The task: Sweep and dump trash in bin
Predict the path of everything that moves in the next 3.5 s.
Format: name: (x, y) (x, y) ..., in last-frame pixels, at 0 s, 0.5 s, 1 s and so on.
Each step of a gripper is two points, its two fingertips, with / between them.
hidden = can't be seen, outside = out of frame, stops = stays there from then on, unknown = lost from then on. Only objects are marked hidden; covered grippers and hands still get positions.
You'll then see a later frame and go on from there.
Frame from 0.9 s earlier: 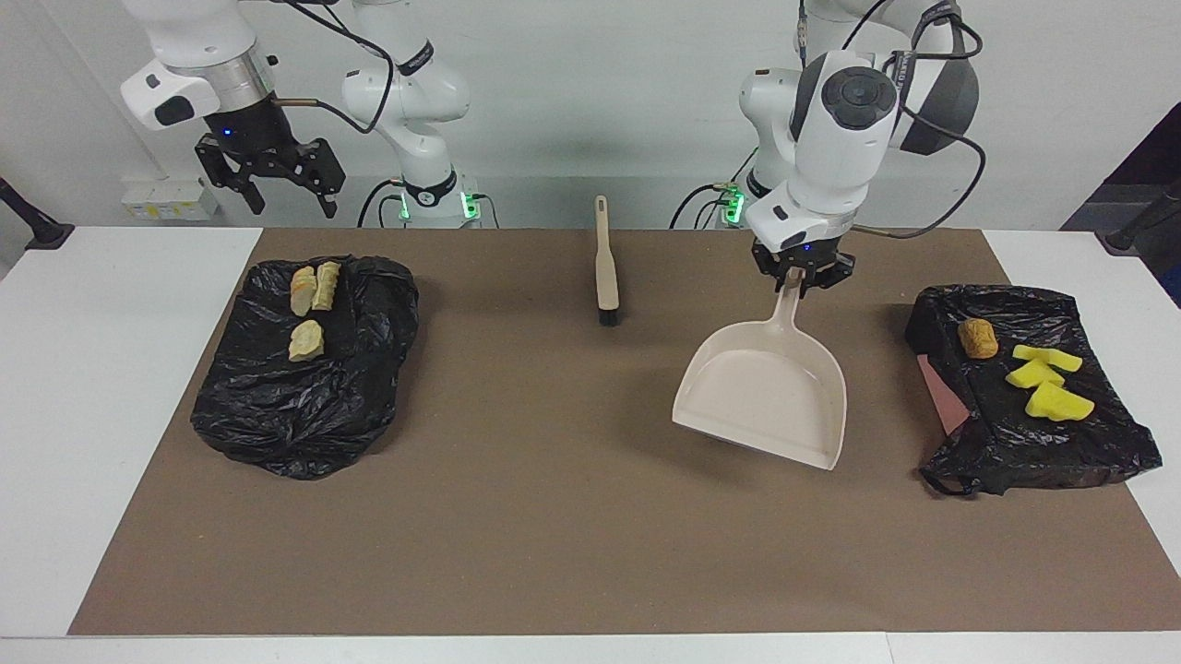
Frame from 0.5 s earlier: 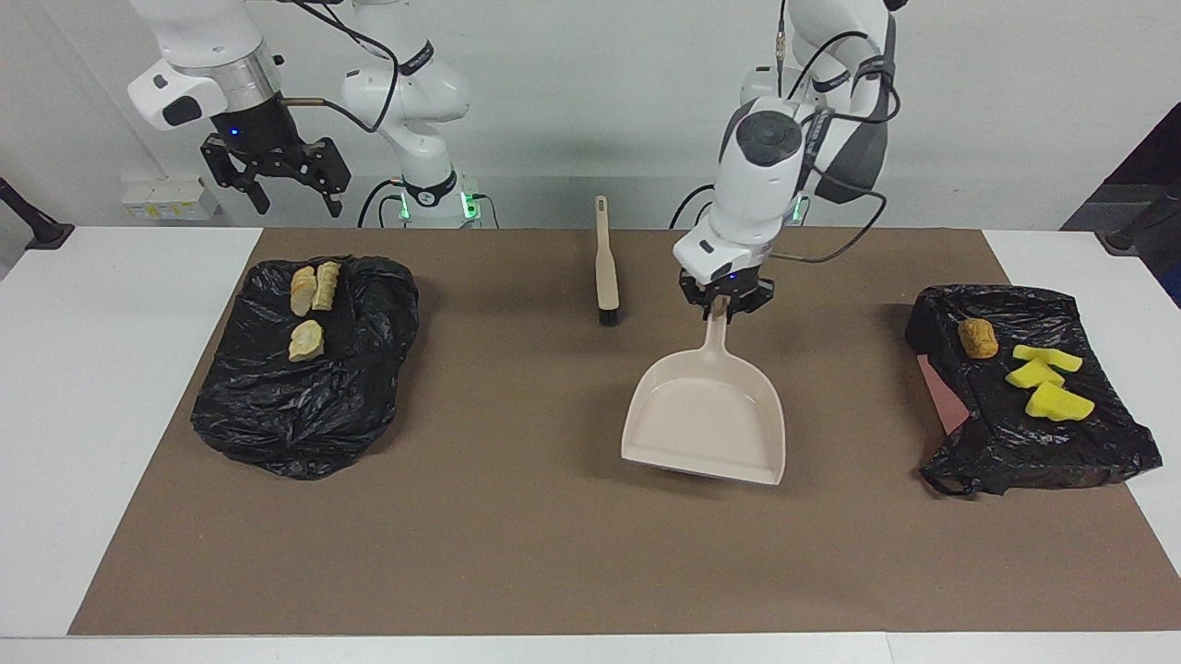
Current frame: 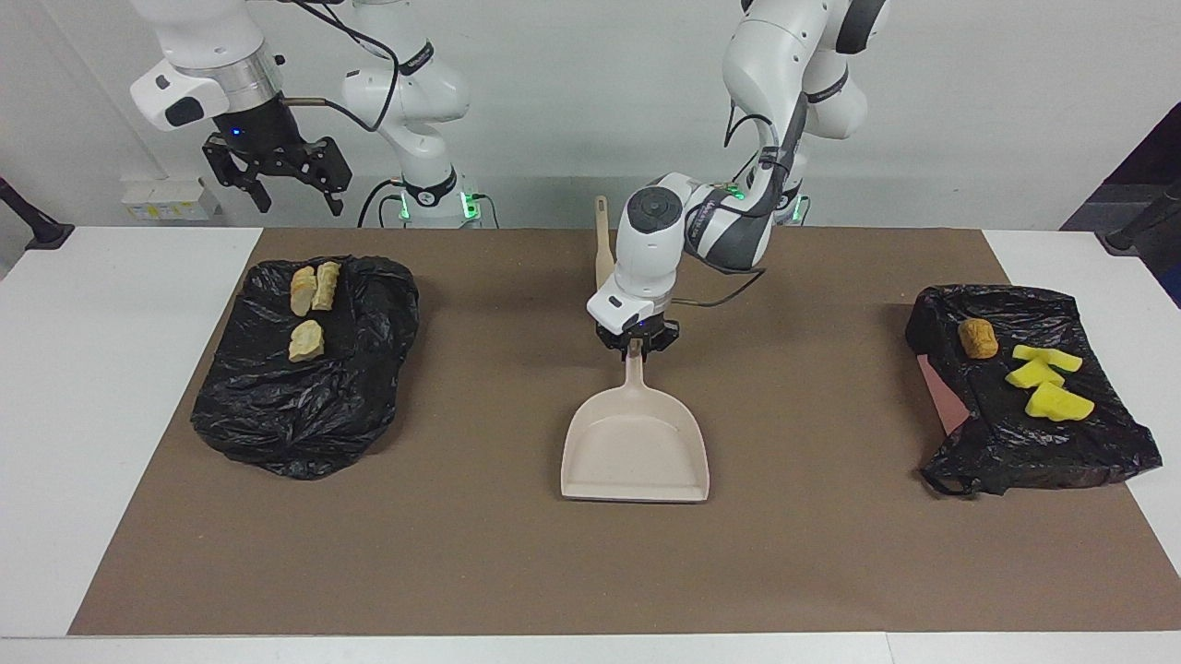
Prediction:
right gripper: (624, 356)/(646, 358) (629, 351)/(684, 351) (727, 335)/(790, 332) (828, 303)/(894, 305) (888, 258)/(958, 262) (890, 238)/(960, 243) stops

